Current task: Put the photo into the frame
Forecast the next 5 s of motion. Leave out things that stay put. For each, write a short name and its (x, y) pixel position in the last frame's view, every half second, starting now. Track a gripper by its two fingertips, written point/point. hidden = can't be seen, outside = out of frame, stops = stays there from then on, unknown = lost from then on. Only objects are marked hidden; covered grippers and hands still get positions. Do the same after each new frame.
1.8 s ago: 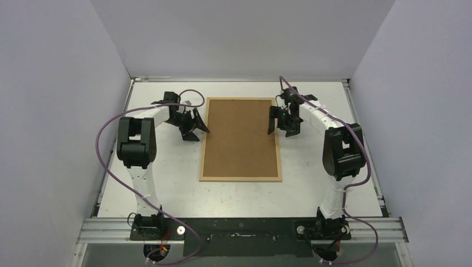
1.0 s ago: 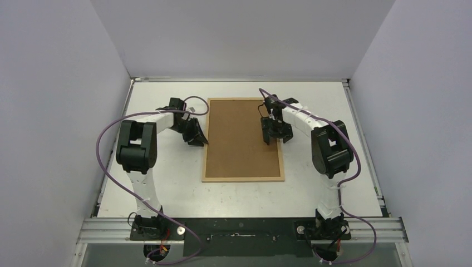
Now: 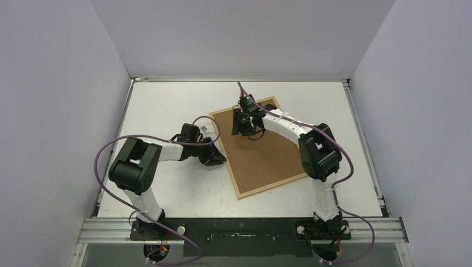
robot's left gripper: (224, 161)/(225, 159) (208, 117)/(211, 112) (210, 127)/(213, 123) (213, 126)/(215, 124) stops
robot's right gripper: (233, 133)/(240, 134) (223, 129)/(231, 128) (218, 134)/(226, 131) (218, 128)/(224, 126) (219, 127)/(223, 126) (219, 126)/(226, 125) (217, 125)/(226, 124) (218, 128)/(227, 125) stops

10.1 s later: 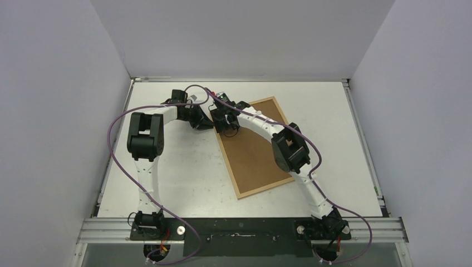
wooden picture frame with brown backing: (259, 144) (259, 144) (259, 144) (259, 144) (259, 144) (260, 147) (260, 150) (261, 151) stops
robot's left gripper: (214, 127)/(215, 126) (214, 127)/(215, 126) (211, 121)/(212, 120) (208, 104)/(216, 99) (217, 106)/(225, 103) (218, 111)/(224, 108) (209, 129)/(212, 127) (213, 158)/(215, 157) (209, 168)/(216, 165) (213, 142)/(218, 138) (215, 141)/(215, 140)
robot's right gripper: (220, 130)/(230, 126) (220, 130)/(229, 127) (228, 120)/(240, 119) (290, 118)/(308, 127) (304, 159)/(319, 174) (295, 162)/(308, 178) (299, 152)/(314, 165) (301, 126)/(317, 134) (291, 124)/(309, 129) (248, 132)/(265, 134) (219, 157)/(232, 157)

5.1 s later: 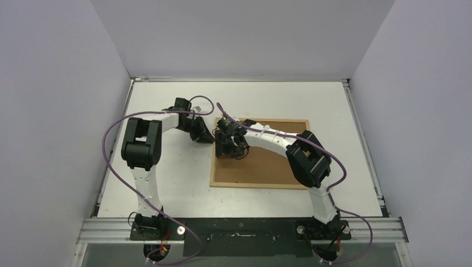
robot's right gripper: (217, 157)/(229, 157) (216, 156)/(226, 156) (216, 156)/(226, 156) (216, 157)/(225, 157) (217, 157)/(223, 156) (217, 157)/(219, 157) (217, 157)/(218, 157) (217, 156)/(218, 156) (219, 155)/(220, 155) (217, 154)/(223, 154) (217, 156)/(226, 155)

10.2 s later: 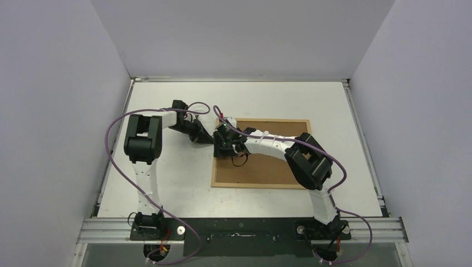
robot's right gripper: (216, 155)/(224, 155) (218, 157)/(224, 156) (220, 157)/(224, 156) (219, 158)/(226, 156) (218, 158)/(226, 156) (220, 158)/(226, 157) (219, 159)/(226, 157) (218, 159)/(226, 157) (220, 159)/(226, 157) (219, 157)/(226, 155) (234, 145)/(244, 146)

